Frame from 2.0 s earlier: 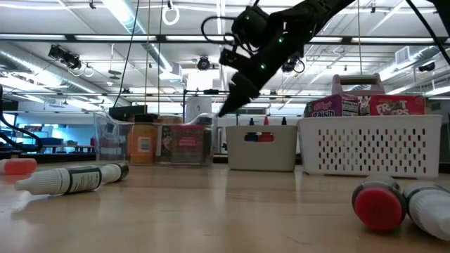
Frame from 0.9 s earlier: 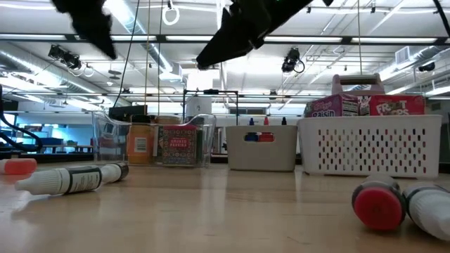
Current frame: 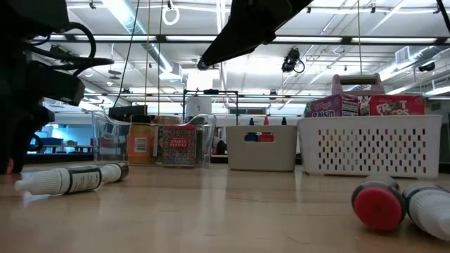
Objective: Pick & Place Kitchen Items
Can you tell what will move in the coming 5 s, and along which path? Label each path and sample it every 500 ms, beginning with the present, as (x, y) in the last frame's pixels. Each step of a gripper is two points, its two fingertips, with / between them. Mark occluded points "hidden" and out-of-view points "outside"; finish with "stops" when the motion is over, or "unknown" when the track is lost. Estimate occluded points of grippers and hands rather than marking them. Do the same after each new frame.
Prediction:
orange-red food coloring bottle: (11, 167) hidden hidden (188, 66) (247, 94) (253, 133) hidden hidden hidden hidden hidden
robot's left gripper: (13, 173)/outside (9, 177)/(2, 179) (94, 130)/(91, 128) (196, 64)/(196, 61) (255, 81)/(257, 80) (260, 128)/(264, 129) (256, 131)/(261, 133) (264, 102)/(270, 104) (228, 53)/(228, 46) (178, 25)/(173, 14) (178, 23)/(173, 11)
robot's right gripper: (205, 60)/(206, 63) (205, 59)/(206, 63) (234, 61)/(232, 65) (309, 61)/(305, 68) (329, 49)/(324, 58) (331, 52)/(325, 61) (330, 50)/(324, 59) (330, 50)/(323, 58) (330, 54)/(321, 63) (294, 0)/(276, 13) outside/(314, 33)

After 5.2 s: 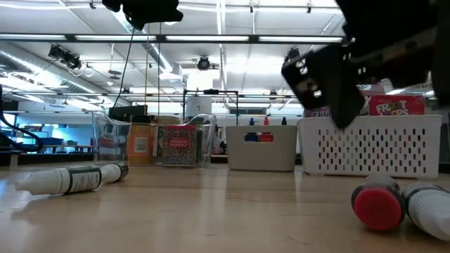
pink-red food coloring bottle: (378, 202) (371, 203) (324, 193) (279, 133) (255, 104) (262, 135) hidden hidden hidden hidden hidden
robot's left gripper: (181, 17)/(177, 5) (179, 22)/(174, 11) (179, 22)/(174, 11) (179, 23)/(173, 13) (179, 23)/(173, 14) (180, 21)/(175, 11) (181, 16)/(177, 3) (184, 4)/outside (184, 5)/outside outside outside
robot's right gripper: (446, 91)/(343, 118) (395, 209)/(324, 196) (356, 197)/(325, 192) (259, 109)/(254, 106) (261, 110)/(261, 108) (268, 132)/(267, 129) (259, 127)/(259, 123) (256, 77)/(255, 80) (291, 11)/(278, 29) outside (444, 57)/(371, 88)

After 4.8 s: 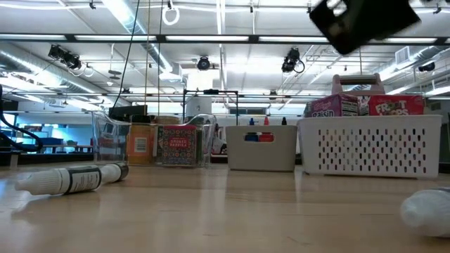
white-capped food coloring bottle: (433, 212) (434, 212) (419, 210) (339, 176) (256, 134) hidden hidden hidden hidden hidden hidden
robot's right gripper: outside/(351, 30) outside/(415, 188) outside/(409, 216) (344, 199)/(327, 197) (226, 112)/(228, 111) (237, 118)/(241, 116) (250, 137)/(255, 136) (243, 135)/(252, 134) (222, 116)/(233, 118) (206, 87)/(217, 93) (205, 84)/(215, 90)

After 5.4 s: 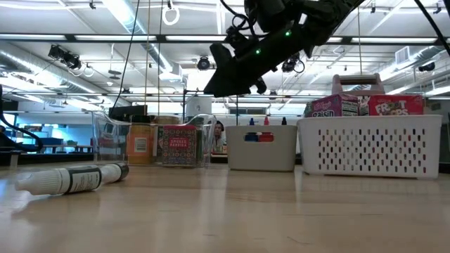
robot's left gripper: outside outside outside outside (176, 33)/(178, 21) (108, 85)/(100, 74) (59, 102)/(44, 92) (46, 112)/(30, 104) (50, 110)/(35, 101) (49, 111)/(31, 102) (84, 90)/(61, 75)
robot's right gripper: (204, 90)/(214, 95) (218, 87)/(227, 90) (215, 87)/(224, 89) (214, 86)/(223, 90) (218, 89)/(225, 94) (213, 81)/(219, 89) (211, 77)/(216, 84) (208, 73)/(214, 81) (208, 73)/(214, 80) (208, 74)/(214, 80) (208, 66)/(210, 77)

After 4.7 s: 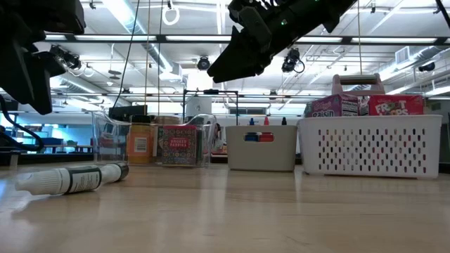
green food coloring bottle: (61, 181) (61, 181) (61, 181) (64, 180) (70, 180) (68, 179) (65, 168) (77, 146) (142, 113) (235, 89) (245, 99)
robot's left gripper: (48, 112)/(30, 101) (78, 92)/(55, 76) (87, 89)/(70, 68) (94, 154)/(73, 136) (94, 168)/(70, 162) (89, 152)/(62, 148) (78, 182)/(56, 186) (76, 185)/(68, 187) (168, 101)/(165, 101) (254, 85)/(255, 85) (253, 106)/(254, 106)
robot's right gripper: (208, 74)/(214, 81) (196, 52)/(192, 65) (173, 78)/(166, 84) (176, 84)/(169, 89) (176, 85)/(169, 90) (176, 84)/(169, 89) (176, 84)/(170, 90) (181, 84)/(173, 90) (278, 56)/(265, 69) (348, 106)/(330, 110) (315, 118)/(303, 119)

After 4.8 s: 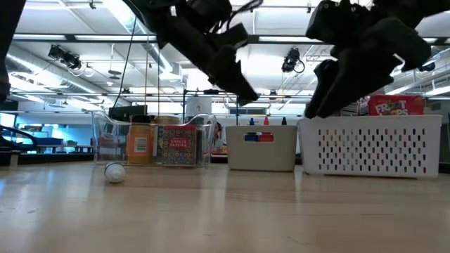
robot's left gripper: (255, 96)/(256, 96) (251, 120)/(252, 121) (232, 77)/(233, 77) (182, 44)/(178, 39) (98, 84)/(90, 75) outside outside outside outside outside (43, 129)/(7, 138)
robot's right gripper: (320, 114)/(308, 115) (306, 110)/(293, 111) (294, 93)/(284, 99) (271, 51)/(264, 67) (279, 73)/(271, 83) (277, 69)/(269, 80) (277, 69)/(269, 80) (278, 70)/(268, 79) (274, 63)/(264, 71) (270, 53)/(259, 61) (270, 54)/(259, 61)

